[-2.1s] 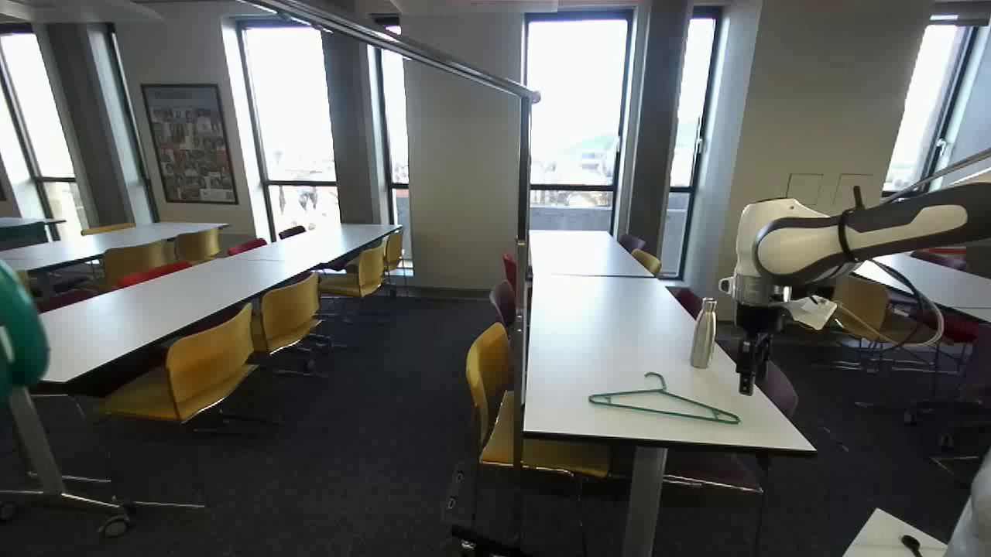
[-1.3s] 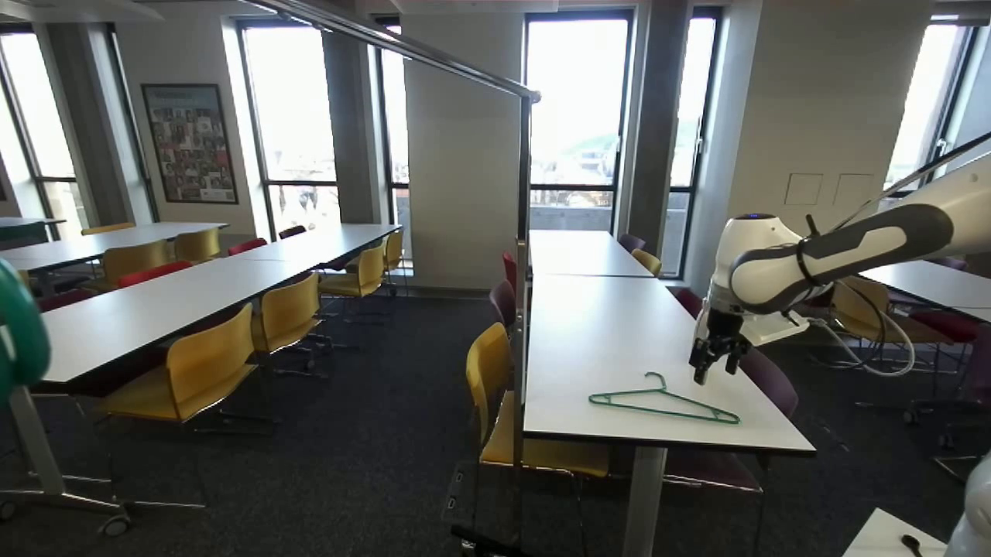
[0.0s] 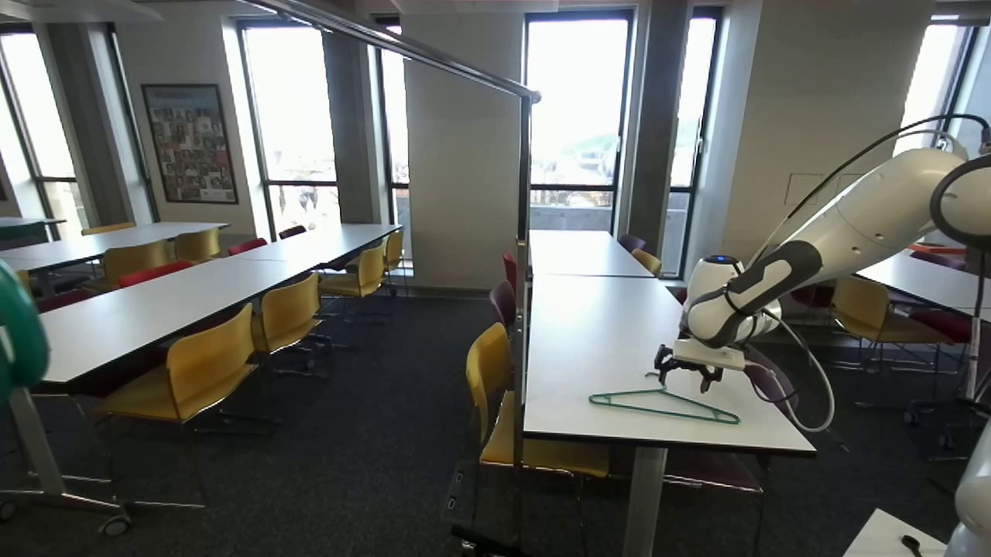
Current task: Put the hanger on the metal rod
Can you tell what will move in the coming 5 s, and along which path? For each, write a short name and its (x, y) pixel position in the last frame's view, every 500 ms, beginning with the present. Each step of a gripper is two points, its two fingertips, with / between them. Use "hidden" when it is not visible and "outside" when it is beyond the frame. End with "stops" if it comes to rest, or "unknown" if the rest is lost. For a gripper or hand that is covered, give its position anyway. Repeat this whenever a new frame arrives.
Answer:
gripper: (700, 390)/(663, 382) (704, 393)/(668, 391) (711, 384)/(682, 392) (704, 392)/(680, 402) (703, 393)/(679, 403) (700, 397)/(677, 408) (683, 406)/(670, 420) (689, 403)/(684, 418) (687, 396)/(682, 411) (686, 396)/(681, 411) (671, 385)/(666, 402)

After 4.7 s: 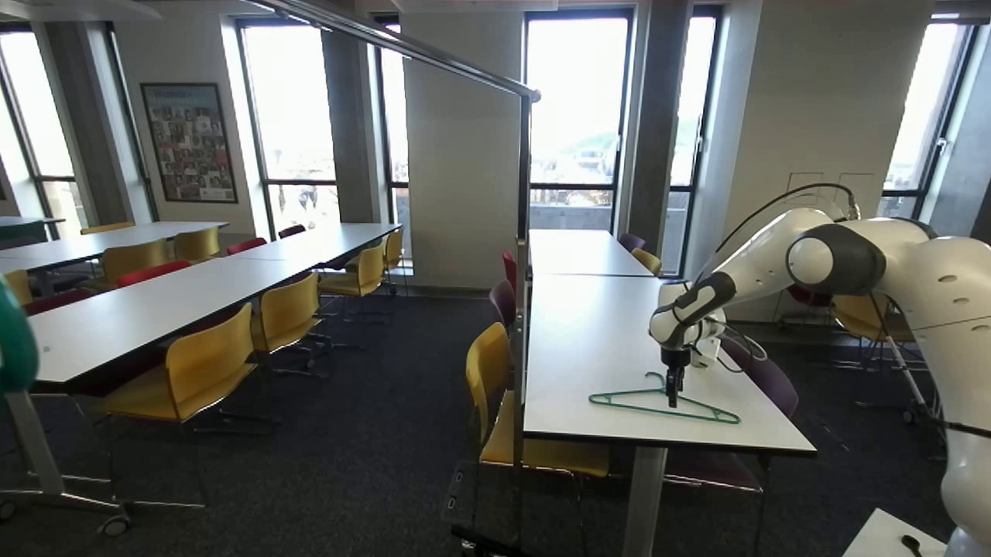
green plastic hanger: (663, 401) (663, 401) (663, 401) (663, 401) (663, 401) (663, 401) (665, 395) (660, 374) (649, 345) (640, 323) (639, 310)
gripper: (679, 390)/(674, 406) (661, 389)/(659, 405) (654, 394)/(657, 411) (655, 397)/(659, 413) (657, 405)/(661, 420) (658, 408)/(659, 413) (660, 410)/(660, 411) (657, 386)/(658, 388) (642, 362)/(643, 364) (634, 344)/(634, 346) (639, 331)/(640, 334)

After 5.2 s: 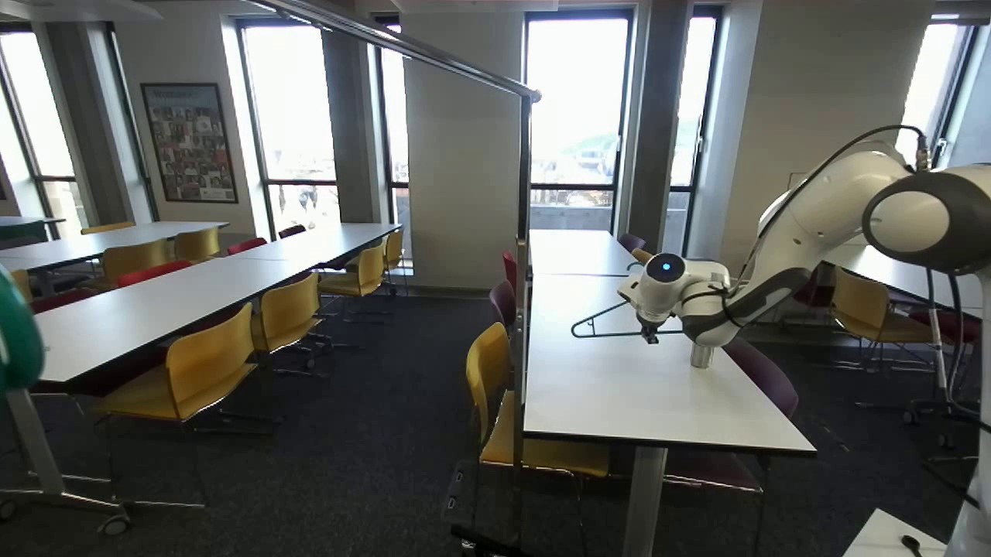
green plastic hanger: (639, 308) (638, 293) (622, 273) (608, 249) (607, 240) (607, 240) (595, 195) (584, 159) (575, 137) (564, 125) (552, 122)
gripper: (643, 332)/(644, 335) (645, 320)/(646, 323) (627, 302)/(628, 305) (607, 278)/(608, 282) (605, 270)/(606, 273) (606, 270)/(606, 273) (592, 233)/(592, 237) (575, 191)/(575, 195) (568, 167)/(569, 171) (555, 158)/(556, 162) (547, 154)/(548, 157)

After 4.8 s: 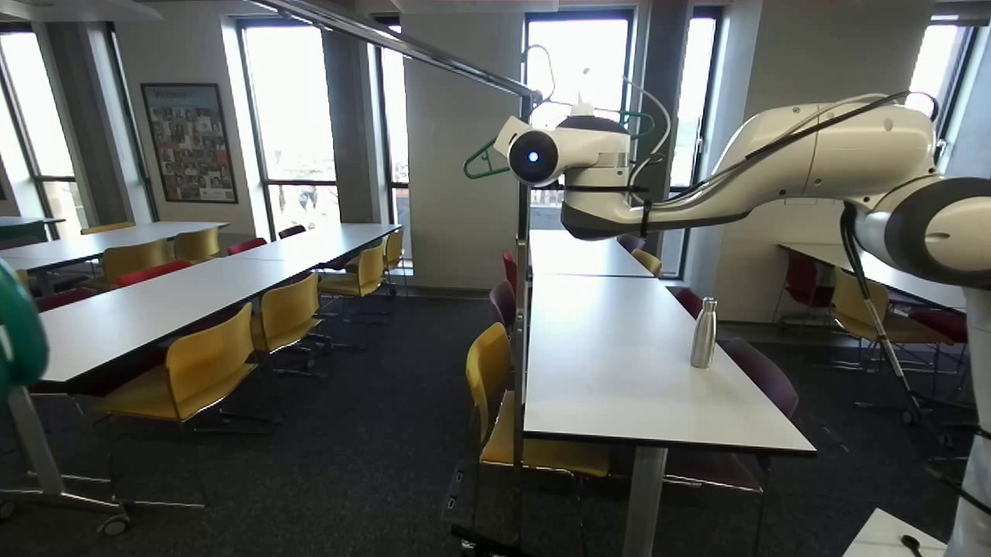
green plastic hanger: (556, 122) (546, 121) (542, 126) (540, 132) (539, 138) (535, 143) (524, 147) (513, 150) stops
gripper: (549, 155)/(550, 159) (545, 154)/(547, 158) (543, 159)/(545, 162) (541, 164)/(543, 168) (538, 172)/(540, 175) (537, 177)/(538, 181) (529, 180)/(537, 203) (501, 178)/(505, 218) (493, 173)/(487, 216) (506, 200)/(491, 240) (532, 256)/(517, 292)

